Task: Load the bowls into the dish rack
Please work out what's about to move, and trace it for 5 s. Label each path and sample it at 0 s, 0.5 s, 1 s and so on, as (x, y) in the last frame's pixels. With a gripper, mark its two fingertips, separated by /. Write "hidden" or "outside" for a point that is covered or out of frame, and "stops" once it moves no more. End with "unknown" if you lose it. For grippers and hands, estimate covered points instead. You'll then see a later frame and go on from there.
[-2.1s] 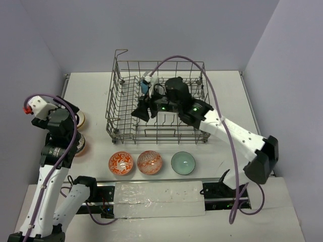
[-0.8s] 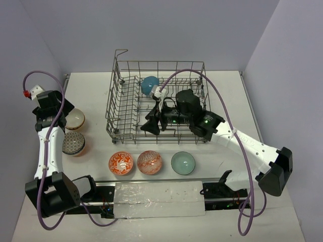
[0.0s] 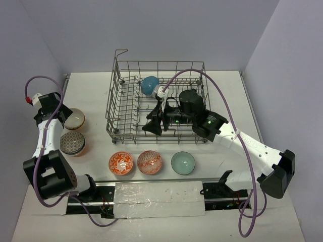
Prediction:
white bowl with dark stripes: (74, 118) (74, 118) (74, 118) (74, 118) (74, 118) (75, 116) (74, 109) (74, 101) (87, 91) (101, 80) (127, 84)
robot's left gripper: (55, 125)/(65, 114) (58, 128)/(67, 118) (61, 127)/(66, 121) (63, 126)/(65, 124) (65, 126)/(65, 126) (66, 123)/(66, 123) (67, 118)/(67, 118) (65, 109)/(65, 109) (73, 100)/(73, 100) (90, 82)/(90, 82) (116, 84)/(116, 84)
robot's right gripper: (142, 128)/(146, 117) (144, 126)/(148, 116) (144, 125)/(148, 115) (144, 125)/(149, 114) (145, 124)/(149, 114) (145, 124)/(149, 114) (145, 123)/(150, 113) (145, 123)/(150, 114) (148, 122)/(153, 112) (152, 117)/(159, 108) (155, 113)/(161, 104)

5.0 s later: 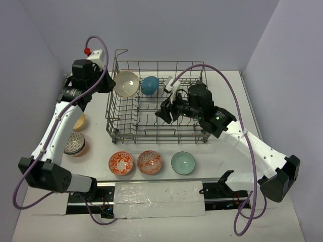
white bowl with dark stripes: (126, 84) (140, 86) (144, 91) (147, 96) (150, 99) (149, 99) (148, 99) (146, 100) (146, 101) (147, 103) (149, 102)
robot's left gripper: (115, 83)/(115, 83) (130, 84)/(130, 84) (139, 94)/(139, 94) (140, 95)/(140, 95) (139, 96)/(139, 96) (139, 95)/(139, 95) (138, 95)/(138, 95) (137, 96)/(137, 96) (138, 97)/(138, 97) (136, 96)/(140, 96) (133, 93)/(137, 93)
robot's right gripper: (155, 113)/(161, 104) (152, 106)/(157, 94) (148, 110)/(152, 98) (146, 117)/(148, 106) (146, 114)/(147, 109) (146, 113)/(146, 110) (143, 112)/(144, 110) (142, 112)/(142, 111) (142, 112)/(142, 112) (143, 117)/(143, 116) (144, 118)/(144, 117)

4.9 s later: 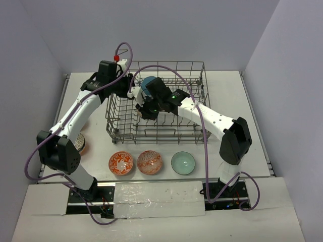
white bowl with dark stripes: (148, 106) (149, 93) (153, 85) (157, 78) (161, 71) (162, 71) (166, 73) (165, 75) (164, 74) stops
robot's left gripper: (135, 94)/(139, 94) (118, 85)/(123, 85) (105, 81)/(110, 79) stops
robot's right gripper: (143, 117)/(143, 117) (144, 105)/(145, 104) (148, 84)/(149, 84) (158, 80)/(158, 80) (164, 65)/(164, 65) (166, 64)/(166, 64) (169, 66)/(169, 66) (168, 68)/(168, 68) (166, 67)/(166, 68) (165, 66)/(165, 67) (163, 68)/(164, 69)

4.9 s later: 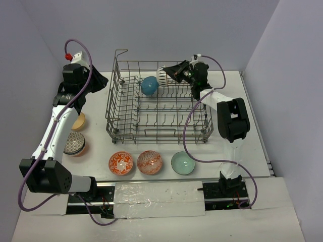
robot's right gripper: (163, 68)/(164, 69) (164, 69)/(164, 69) (164, 69)/(164, 69) (165, 70)/(165, 70) (167, 70)/(167, 70) (168, 70)/(168, 71) (168, 71)/(168, 71) stops

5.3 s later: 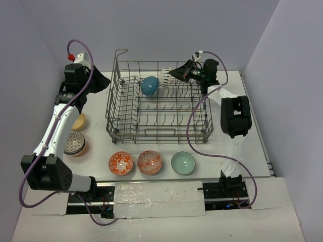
white bowl with dark stripes: (165, 77) (166, 77) (167, 78) (167, 78) (169, 79) (170, 82) (171, 84) stops
robot's right gripper: (169, 73)/(169, 73) (171, 74)/(171, 74) (171, 74)/(171, 74) (171, 74)/(171, 74) (173, 77)/(174, 77) (175, 83)/(177, 85) (174, 82)/(176, 87) (173, 81)/(176, 87) (174, 82)/(179, 88) (171, 78)/(177, 84) (174, 80)/(182, 84)

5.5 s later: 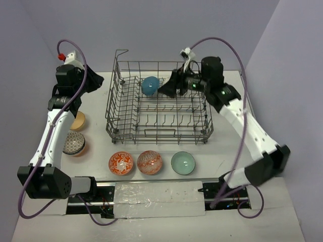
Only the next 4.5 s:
robot's left gripper: (99, 79)/(103, 78) (98, 84)/(102, 83) (82, 105)/(87, 103) (67, 117)/(71, 114) (61, 119)/(64, 116) (62, 124)/(65, 121) (64, 126)/(66, 123) (62, 121)/(65, 118) (57, 112)/(60, 109) (53, 105)/(55, 102)
robot's right gripper: (159, 89)/(167, 84) (164, 120)/(171, 112) (162, 123)/(169, 114) (161, 125)/(169, 117) (161, 126)/(169, 117) (161, 127)/(169, 118) (158, 129)/(167, 122) (150, 135)/(156, 126) (127, 138)/(132, 128) (117, 132)/(122, 121)

